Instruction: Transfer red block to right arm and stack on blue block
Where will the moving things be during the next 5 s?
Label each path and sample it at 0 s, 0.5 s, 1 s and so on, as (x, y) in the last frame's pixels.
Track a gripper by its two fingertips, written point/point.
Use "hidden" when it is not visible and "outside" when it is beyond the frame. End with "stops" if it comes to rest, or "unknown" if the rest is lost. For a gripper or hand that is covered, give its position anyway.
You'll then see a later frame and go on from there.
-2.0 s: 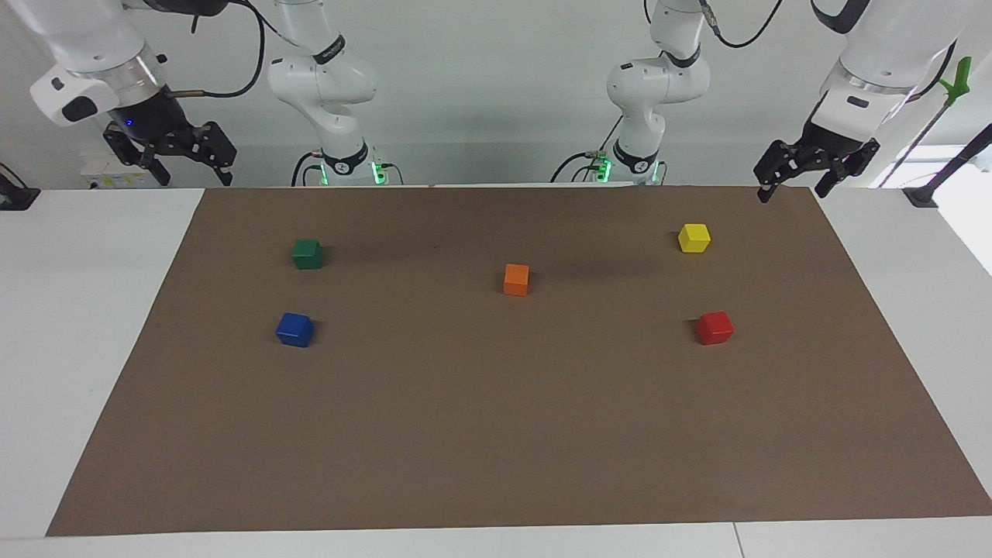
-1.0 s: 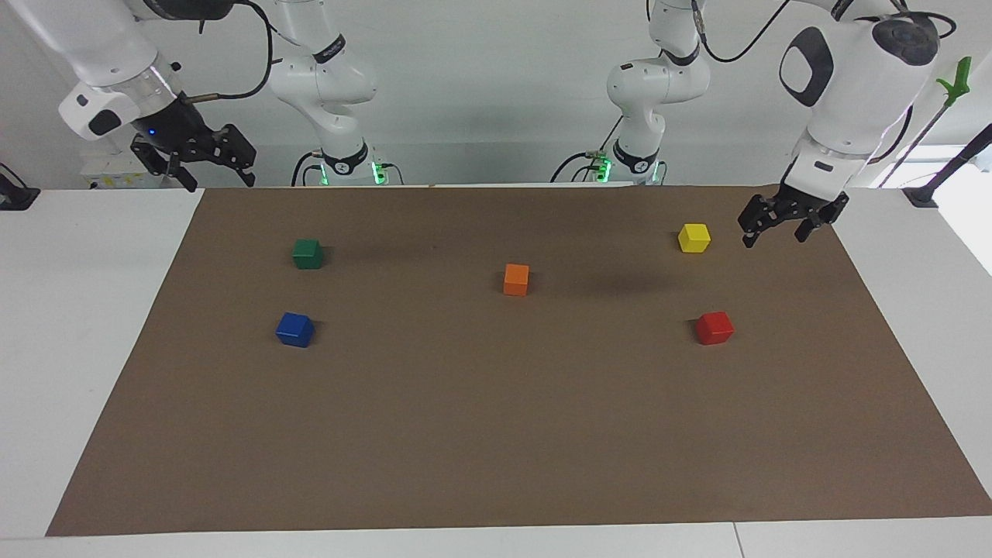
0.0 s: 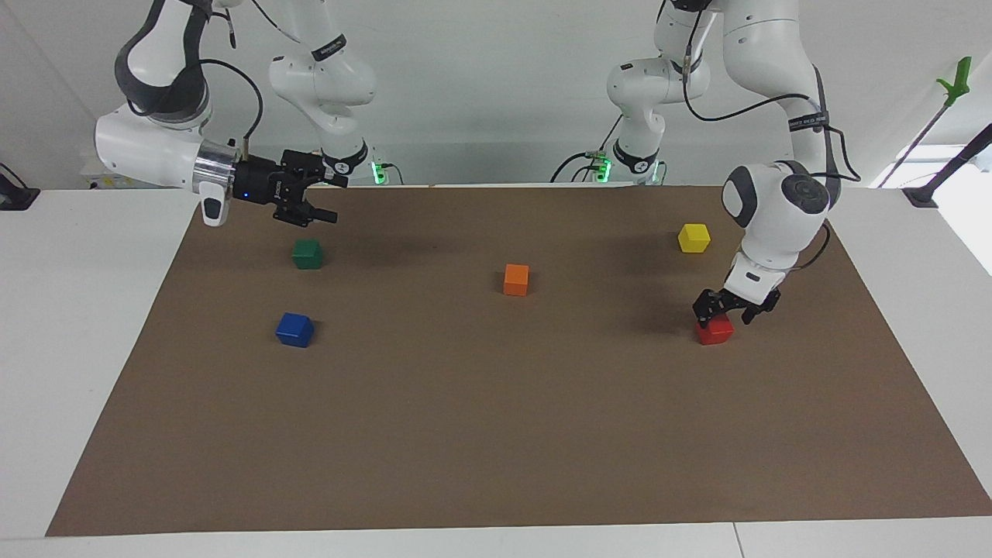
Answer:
red block: (715, 327) (715, 327) (707, 283) (614, 204) (532, 166) (504, 159) (498, 157) (499, 157) (500, 158) (503, 168) (508, 171)
robot's left gripper: (705, 326)/(745, 322) (697, 336)/(725, 332) (694, 291)/(712, 279) (593, 199)/(605, 183) (530, 182)/(528, 160) (502, 178)/(499, 156) (494, 173)/(491, 152) (496, 173)/(493, 152) (497, 174)/(494, 153) (498, 167)/(492, 133) (571, 168)/(572, 137)
robot's right gripper: (337, 218)/(347, 186) (393, 216)/(384, 181) (451, 199)/(424, 168) (479, 173)/(444, 146) (499, 162)/(461, 139) (507, 167)/(468, 144) (519, 164)/(478, 142) (522, 160)/(486, 140) (519, 161)/(494, 147) (523, 168)/(501, 155) (528, 176)/(507, 161)

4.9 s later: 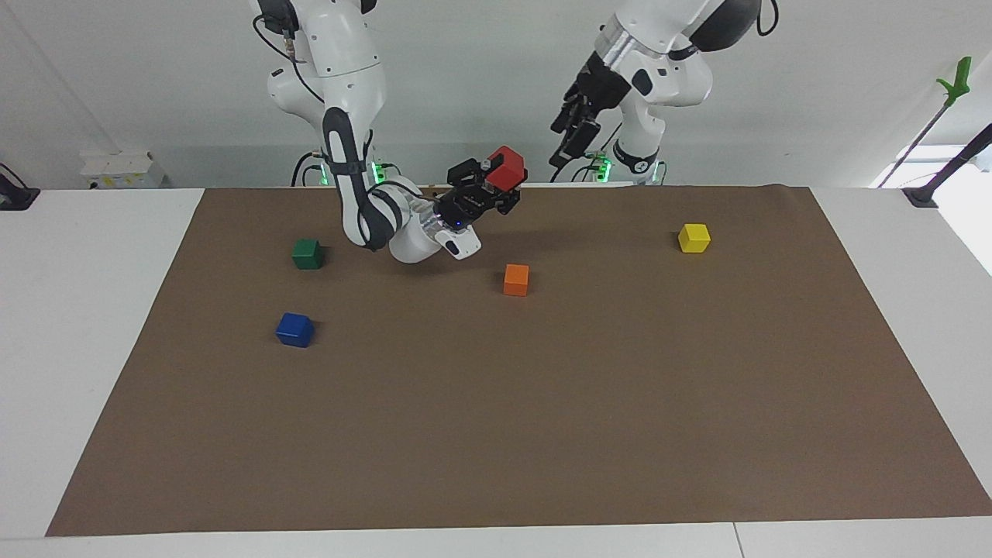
red block: (505, 169) (521, 181) (525, 177) (522, 195) (487, 223) (405, 247) (326, 264) (289, 285) (282, 310) (284, 320) (284, 321)
robot's left gripper: (553, 163)/(553, 132) (690, 209)/(706, 186) (750, 218)/(789, 200) (737, 212)/(782, 196) (741, 210)/(788, 199) (735, 205)/(785, 195) (739, 188)/(789, 179) (739, 204)/(790, 197) (737, 213)/(787, 206) (748, 213)/(797, 205) (739, 219)/(788, 211)
robot's right gripper: (526, 172)/(504, 158) (542, 190)/(525, 172) (547, 189)/(537, 168) (540, 212)/(544, 193) (496, 241)/(514, 229) (401, 262)/(426, 257) (312, 273)/(340, 274) (276, 294)/(302, 298) (273, 319)/(298, 323) (272, 329)/(296, 335) (274, 329)/(297, 335)

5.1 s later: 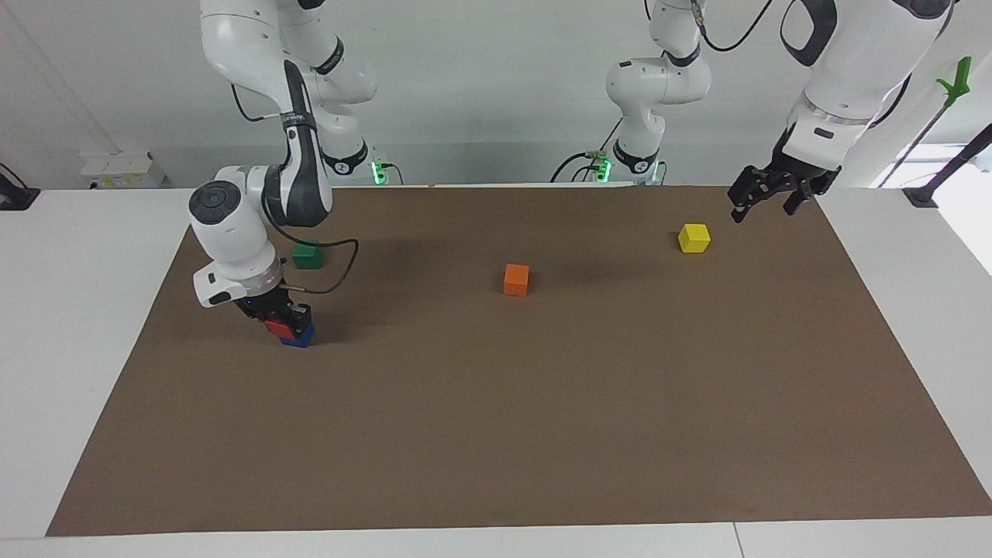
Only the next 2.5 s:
robot's right gripper: (274, 329)/(297, 335) (277, 329)/(300, 335) (268, 324)/(306, 335) (262, 322)/(303, 331) (225, 282)/(275, 286) (207, 207)/(262, 210)

